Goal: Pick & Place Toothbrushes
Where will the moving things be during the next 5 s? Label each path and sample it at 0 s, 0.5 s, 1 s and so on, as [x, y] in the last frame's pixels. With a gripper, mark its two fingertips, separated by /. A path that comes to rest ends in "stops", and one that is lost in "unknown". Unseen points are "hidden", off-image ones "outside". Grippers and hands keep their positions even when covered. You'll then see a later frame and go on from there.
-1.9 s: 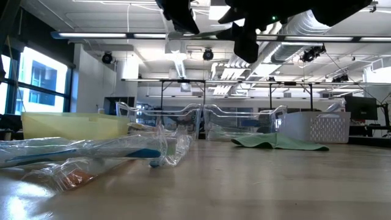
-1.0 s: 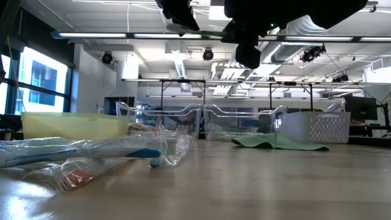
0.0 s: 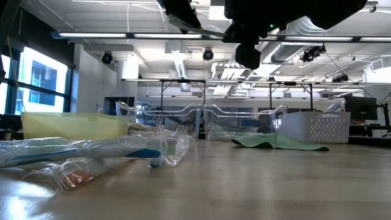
wrapped green and white toothbrush: [202, 31] [203, 31] [205, 31] [208, 36] [202, 55] [220, 77] [240, 98] [242, 116] [243, 131] stops
robot's left gripper: [200, 32]/[198, 26] [205, 30]/[202, 23] [216, 15]/[212, 10] outside outside outside [122, 11]/[115, 9] [122, 11]/[115, 9] [122, 12]/[115, 10] [121, 15]/[114, 13] [121, 16]/[114, 14]
robot's right gripper: [226, 38]/[226, 37] [227, 39]/[227, 37] [229, 38]/[229, 36] [230, 43]/[231, 42] [216, 66]/[216, 65] [234, 88]/[234, 87] [251, 101]/[251, 101] [259, 121]/[259, 121] [255, 122]/[258, 120] [236, 84]/[238, 84] [208, 35]/[208, 40]

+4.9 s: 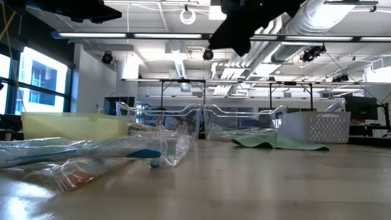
robot's left gripper: [121, 16]/[114, 14] [121, 17]/[114, 12] [121, 17]/[114, 12] [124, 27]/[117, 22] [130, 45]/[123, 40] [132, 49]/[126, 44] [136, 47]/[130, 40] [140, 60]/[134, 52] [157, 61]/[154, 52] [179, 61]/[177, 53] [174, 76]/[172, 70]
robot's right gripper: [211, 43]/[211, 47] [213, 32]/[213, 38] [222, 48]/[222, 52] [225, 44]/[225, 47] [228, 50]/[228, 52] [259, 28]/[258, 31] [279, 41]/[278, 45] [279, 36]/[278, 39] [279, 35]/[277, 38] [279, 35]/[278, 38] [282, 32]/[280, 36]

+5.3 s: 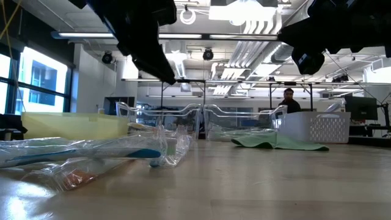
wrapped white toothbrush: [145, 142] [145, 142] [145, 142] [145, 142] [145, 142] [145, 142] [145, 142] [145, 142] [145, 142] [145, 142] [167, 107]
robot's left gripper: [173, 82]/[172, 76] [174, 82]/[173, 77] [175, 82]/[174, 76] [165, 102]/[164, 100] [161, 121]/[162, 121] [162, 129]/[164, 129] [159, 142]/[161, 143] [149, 145]/[149, 148] [149, 145]/[149, 148] [149, 146]/[149, 147] [169, 133]/[169, 133]

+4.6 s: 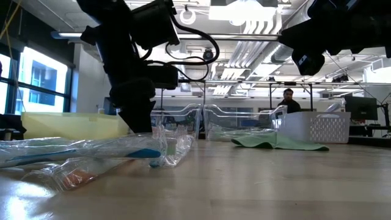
wrapped white toothbrush: [145, 142] [172, 99] [199, 56] [210, 2] hidden hidden hidden hidden hidden hidden hidden
robot's left gripper: [150, 146]/[150, 146] [179, 123]/[179, 123] [220, 48]/[220, 48] outside outside outside outside outside outside outside outside
robot's right gripper: [282, 35]/[280, 38] [284, 33]/[282, 37] [293, 23]/[290, 27] outside outside outside outside outside outside outside outside

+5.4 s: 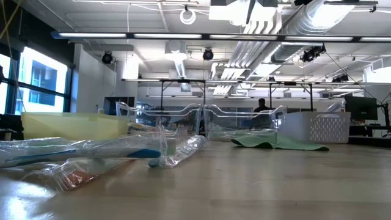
wrapped white toothbrush: [252, 2] [264, 8] [285, 39] [288, 84] [302, 109] [312, 120] [317, 125] stops
robot's right gripper: outside outside [284, 35]/[285, 35] [284, 77]/[285, 77] [297, 100]/[298, 100] [300, 111]/[301, 111] [298, 109]/[305, 108] [279, 80]/[284, 81] [259, 53]/[259, 53] [248, 21]/[248, 21] [255, 5]/[255, 5]

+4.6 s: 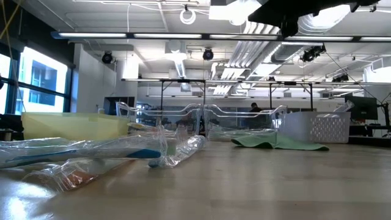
robot's right gripper: [249, 18]/[249, 18] [257, 4]/[257, 4] outside [292, 12]/[292, 12] [302, 24]/[302, 24] [302, 25]/[302, 25] [304, 28]/[303, 28] [304, 13]/[304, 13] [319, 34]/[319, 34] outside outside

